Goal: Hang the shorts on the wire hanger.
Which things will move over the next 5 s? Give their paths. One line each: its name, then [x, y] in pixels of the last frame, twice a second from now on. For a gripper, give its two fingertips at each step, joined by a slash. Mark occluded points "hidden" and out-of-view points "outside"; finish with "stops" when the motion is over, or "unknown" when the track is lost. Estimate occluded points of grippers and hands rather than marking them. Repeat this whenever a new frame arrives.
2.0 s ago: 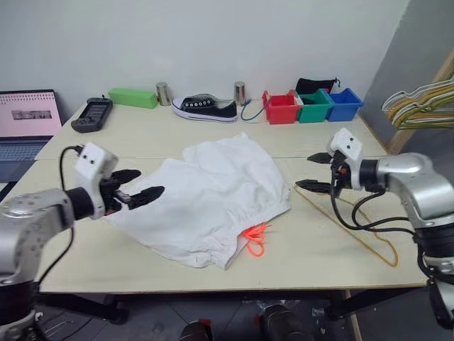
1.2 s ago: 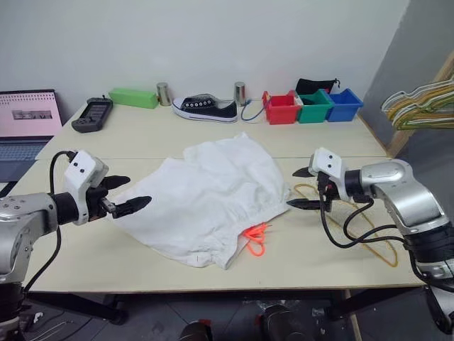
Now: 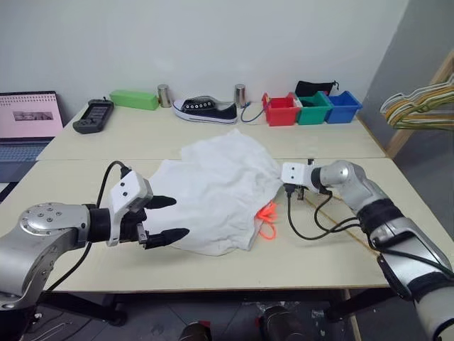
white shorts with orange drawstring: [209, 195] [211, 187] [213, 187] [215, 187] [215, 187] [215, 187] [213, 190] [209, 202] [206, 142] [203, 68] [205, 123]
left gripper: [177, 202]/[189, 231] [181, 198]/[194, 228] [161, 206]/[173, 233] [141, 213]/[152, 238] [137, 215]/[146, 235] [141, 220]/[146, 230] [144, 234]/[146, 237] [143, 247]/[145, 251] [145, 220]/[146, 223] outside outside
right gripper: [279, 178]/[279, 182] [276, 169]/[276, 173] [269, 185]/[270, 199] [262, 200]/[264, 225] [256, 212]/[258, 236] [252, 218]/[252, 230] [252, 223]/[252, 227] [261, 217]/[261, 222] [255, 124]/[256, 128] [245, 35]/[247, 40] [251, 117]/[251, 123]

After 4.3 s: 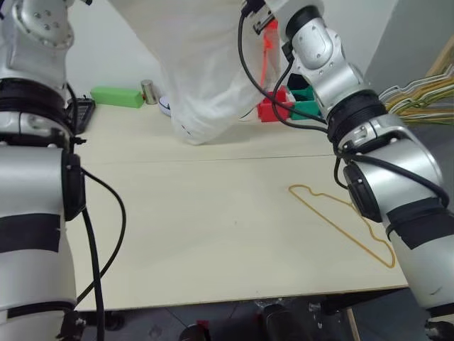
white shorts with orange drawstring: [202, 46] [204, 101] [206, 155] [209, 200] [211, 209] [213, 215] [210, 217] [199, 222] [186, 226] [186, 226] [182, 228]
yellow wire hanger: [345, 220] [345, 220] [345, 220] [345, 220] [347, 220] [348, 220] [343, 217] [329, 211] [315, 205] [313, 203] [328, 172]
left gripper: outside outside outside [126, 250]/[128, 254] [130, 251]/[128, 264] [138, 248]/[133, 273] [199, 212]/[199, 246] [255, 187]/[260, 222] [267, 189]/[271, 223] [266, 187]/[271, 220] [251, 158]/[261, 187]
right gripper: [243, 2]/[245, 6] [249, 84]/[250, 89] [255, 166]/[254, 172] [261, 235]/[259, 242] [261, 244]/[262, 258] [263, 245]/[266, 271] [311, 214]/[304, 242] [357, 199]/[340, 219] [356, 214]/[347, 224] [350, 217]/[347, 220] [367, 185]/[366, 189]

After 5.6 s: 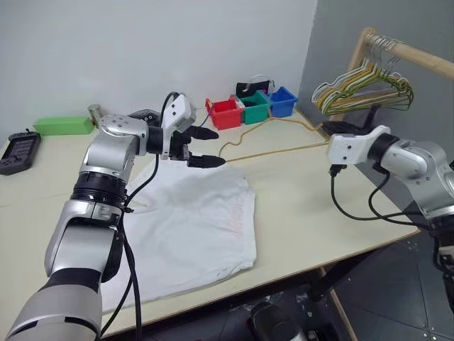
white shorts with orange drawstring: [177, 232] [177, 232] [177, 232] [177, 232] [177, 232] [177, 232] [177, 232] [177, 232] [177, 232] [187, 227] [199, 221]
yellow wire hanger: [273, 135] [252, 129] [253, 130] [256, 134] [266, 141] [274, 147] [289, 158] [307, 172] [324, 185] [333, 213] [337, 238]
left gripper: [219, 136]/[226, 161] [222, 149]/[226, 169] [221, 160]/[222, 164] [221, 156]/[221, 160] [227, 146]/[228, 151] [233, 141]/[233, 146] [229, 143]/[232, 156] [223, 147]/[230, 169] [217, 150]/[228, 183] [212, 194]/[223, 226] [205, 215]/[216, 247]
right gripper: [322, 124]/[322, 129] [301, 111]/[301, 116] [301, 112]/[300, 118] [305, 120]/[303, 138] [314, 128]/[307, 160] [320, 144]/[315, 163] [328, 172]/[325, 184] [338, 202]/[335, 210] [348, 232]/[345, 237] [351, 274]/[349, 278] [352, 305]/[351, 310]

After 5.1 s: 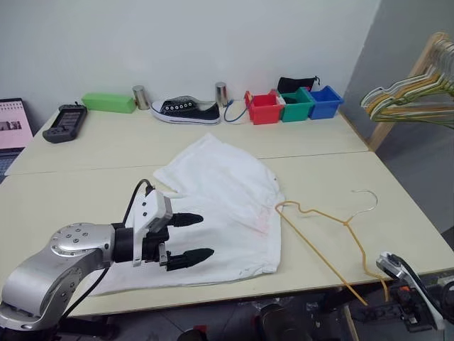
white shorts with orange drawstring: [201, 220] [201, 220] [201, 220] [203, 218] [205, 217] [205, 216] [201, 212] [194, 214] [187, 216] [179, 218] [180, 218]
yellow wire hanger: [338, 243] [352, 247] [333, 239] [318, 230] [308, 218] [299, 205] [269, 166] [251, 159] [243, 156] [236, 154] [236, 154]
left gripper: [204, 219]/[214, 251] [205, 222]/[215, 255] [207, 223]/[216, 256] [206, 223]/[215, 258] [207, 223]/[215, 257] [207, 215]/[216, 248] [197, 131]/[205, 166] [195, 121]/[201, 150] [196, 134]/[198, 152] [196, 147]/[195, 154] [197, 148]/[195, 156]
right gripper: [353, 312]/[352, 316] [365, 320]/[365, 325] [344, 311]/[344, 315] [328, 301]/[328, 305] [310, 280]/[310, 283] [301, 261]/[301, 264] [298, 204]/[297, 207] [292, 184]/[290, 188] [288, 177]/[287, 181] [285, 169]/[284, 173] [287, 163]/[279, 180]

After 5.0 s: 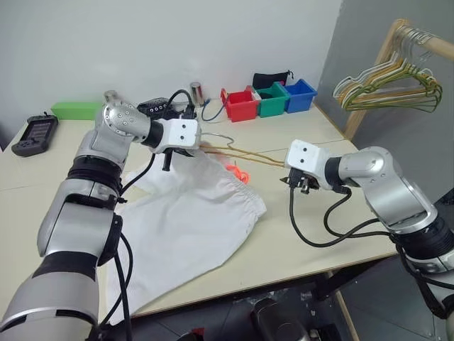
white shorts with orange drawstring: [180, 218] [175, 229] [175, 229] [176, 229] [184, 227] [209, 224] [215, 224] [226, 218] [242, 207] [251, 201] [252, 205]
yellow wire hanger: [236, 154] [228, 165] [221, 158] [221, 158] [221, 162] [219, 170] [220, 171] [226, 169] [234, 166] [241, 166] [242, 167]
left gripper: [197, 148]/[195, 156] [186, 167]/[184, 172] [182, 166]/[180, 170] [182, 166]/[180, 170] [183, 169]/[183, 173] [185, 175]/[185, 179] [184, 175]/[184, 179] [187, 171]/[186, 176] [199, 168]/[198, 173] [208, 167]/[207, 172] [212, 167]/[210, 172]
right gripper: [287, 163]/[279, 180] [306, 150]/[289, 175] [243, 202]/[243, 206] [245, 204]/[245, 207] [266, 201]/[265, 205] [281, 181]/[280, 186] [285, 176]/[283, 180] [284, 165]/[281, 174] [280, 157]/[274, 174] [284, 154]/[275, 180] [292, 166]/[287, 187]

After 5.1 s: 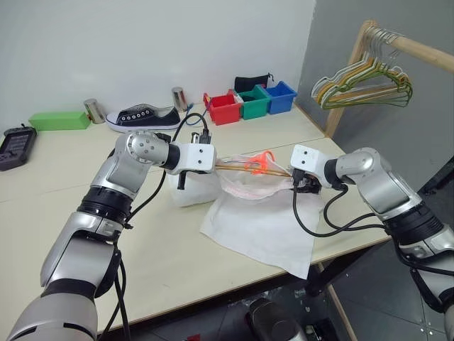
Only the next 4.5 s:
white shorts with orange drawstring: [253, 205] [255, 205] [256, 203] [281, 202] [347, 191] [383, 182] [389, 183] [390, 180] [386, 175] [382, 181]
yellow wire hanger: [243, 167] [243, 164] [254, 161] [307, 160] [394, 147] [426, 132] [426, 126] [430, 121] [424, 117] [421, 126]
left gripper: [212, 167]/[211, 172] [213, 164]/[211, 169] [220, 148]/[219, 170] [234, 125]/[241, 159] [267, 117]/[281, 151] [285, 117]/[301, 151] stops
right gripper: [293, 168]/[289, 188] [291, 173]/[290, 178] [298, 178]/[297, 182] [326, 183]/[324, 187] [389, 171]/[387, 175] [416, 155]/[415, 159] [416, 144]/[414, 148] [417, 137]/[416, 141] [413, 134]/[407, 145] [414, 136]/[396, 162]

